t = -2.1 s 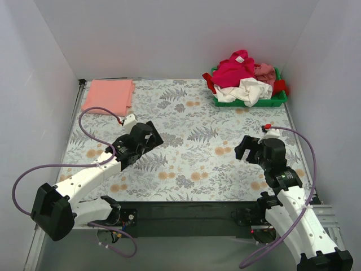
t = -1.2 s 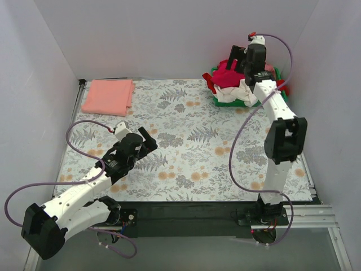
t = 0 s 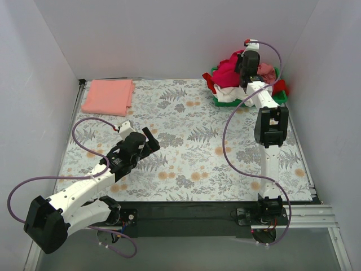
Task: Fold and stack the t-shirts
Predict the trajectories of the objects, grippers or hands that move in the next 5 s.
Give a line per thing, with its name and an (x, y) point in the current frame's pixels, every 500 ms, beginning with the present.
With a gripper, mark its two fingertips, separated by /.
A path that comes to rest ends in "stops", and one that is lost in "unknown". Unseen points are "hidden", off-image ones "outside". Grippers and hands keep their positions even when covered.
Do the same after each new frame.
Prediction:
magenta t-shirt: (234, 70) (234, 65) (234, 50) (209, 57) (208, 92) (209, 127) (209, 152) stops
robot's left gripper: (140, 150)/(157, 141) (140, 150)/(157, 141) (140, 149)/(157, 139) (141, 149)/(158, 139) (142, 149)/(159, 139) (148, 160)/(165, 151) (151, 186)/(167, 177) (162, 187)/(166, 185) (161, 184)/(162, 184) stops
robot's right gripper: (239, 63)/(239, 63) (243, 41)/(243, 41) outside outside (228, 47)/(228, 47) (268, 130)/(272, 133) (257, 124)/(273, 131) (226, 129)/(244, 130) (193, 124)/(208, 120) (200, 129)/(214, 128) (205, 128)/(210, 127)

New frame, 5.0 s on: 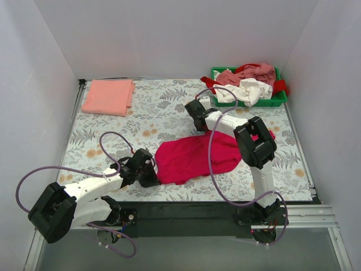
magenta t-shirt: (209, 152) (209, 152) (206, 150) (201, 145) (200, 144) (200, 144) (200, 144) (200, 144) (198, 144) (200, 132) (222, 120)
robot's left gripper: (159, 183)/(160, 183) (158, 182)/(159, 182) (160, 166)/(161, 165) (152, 154)/(153, 153) (153, 170)/(154, 169) (155, 170)/(156, 169) (154, 170)/(155, 170) (155, 171)/(155, 171) (156, 146)/(157, 146) (134, 96)/(135, 95) (56, 87)/(56, 87)
robot's right gripper: (205, 128)/(210, 127) (208, 128)/(208, 128) (218, 111)/(218, 111) (232, 116)/(232, 116) (203, 131)/(213, 128) (189, 138)/(202, 133) (198, 135)/(205, 133) (207, 134)/(207, 134) (225, 118)/(225, 118) (271, 68)/(271, 68) (360, 50)/(360, 50)

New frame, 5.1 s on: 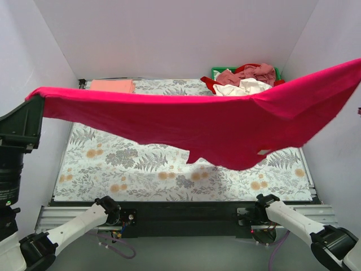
magenta t-shirt: (226, 117) (195, 147) (191, 157) (185, 161) (184, 162) (184, 165) (183, 169) stops
robot's left gripper: (44, 90)/(44, 90) (64, 79)/(64, 79) (118, 120)/(118, 119) (128, 122)/(129, 122) (126, 120)/(127, 120) (121, 126)/(122, 125) (115, 130)/(116, 129) (110, 142)/(117, 134) (123, 137)/(136, 124) (183, 150)/(199, 148) (207, 158)/(221, 159)
robot's right gripper: outside outside (243, 90)/(243, 90) (235, 95)/(235, 95) (236, 101)/(236, 101) (242, 124)/(242, 124) (245, 136)/(245, 136) (242, 157)/(242, 157) (238, 145)/(238, 145) (232, 128)/(232, 128) (230, 137)/(230, 137)

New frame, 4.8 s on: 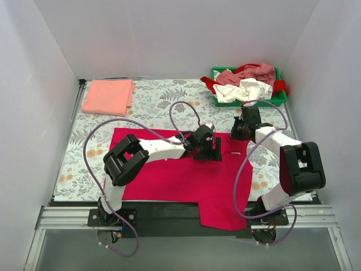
magenta t-shirt: (183, 171) (183, 171) (183, 171) (184, 171) (184, 172) (184, 173) (184, 173) (185, 172) (186, 166) (191, 156) (192, 154)
robot's left gripper: (207, 159)/(221, 159) (212, 155)/(219, 155) (214, 156)/(215, 156) (212, 160)/(213, 160) (210, 165)/(211, 165) (204, 177)/(205, 178) (191, 165)/(209, 168) (147, 140)/(162, 131) (141, 135)/(154, 124) (146, 126)/(158, 115) (142, 132)/(155, 121)
robot's right gripper: (230, 136)/(230, 136) (230, 137)/(230, 137) (231, 137)/(231, 137) (232, 139)/(232, 139) (234, 152)/(234, 152) (237, 169)/(237, 169) (231, 158)/(248, 162) (217, 141)/(234, 144) (227, 129)/(242, 134) (232, 116)/(246, 122) (237, 114)/(253, 119)

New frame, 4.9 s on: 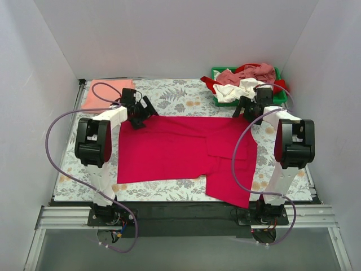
robot's left gripper: (145, 126)/(158, 115) (154, 149)/(171, 140) (136, 190)/(153, 178) (124, 190)/(137, 174) (118, 190)/(130, 174) (114, 185)/(120, 171) (117, 176)/(117, 175) stops
robot's right gripper: (234, 116)/(249, 121) (238, 127)/(254, 133) (238, 134)/(254, 140) (239, 135)/(255, 141) (239, 135)/(255, 141) (239, 136)/(255, 142) (240, 136)/(256, 142) (208, 172)/(224, 166) (220, 208)/(232, 200) (227, 204)/(229, 203) (232, 204)/(232, 204)

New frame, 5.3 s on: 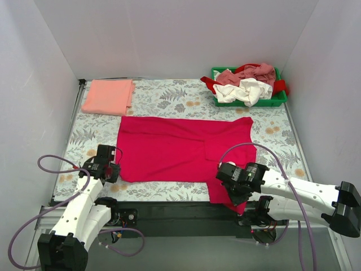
magenta t-shirt: (191, 155) (191, 155) (191, 155) (191, 155) (191, 155) (190, 155) (188, 150) (186, 144) (186, 141) stops
robot's left gripper: (117, 174)/(118, 173) (118, 173)/(118, 172) (118, 169)/(119, 168) (118, 169)/(118, 168) (118, 168)/(118, 167) (118, 168)/(118, 167) (118, 161)/(119, 160) (119, 152)/(120, 151) (119, 139)/(120, 138) (120, 136)/(121, 134) (117, 137)/(124, 119)
robot's right gripper: (235, 204)/(235, 204) (234, 199)/(234, 199) (230, 207)/(230, 207) (228, 208)/(235, 203) (228, 205)/(231, 203) (231, 197)/(231, 197) (231, 168)/(231, 168) (234, 146)/(234, 146) (236, 139)/(236, 139) (232, 132)/(232, 132) (227, 125)/(240, 123)

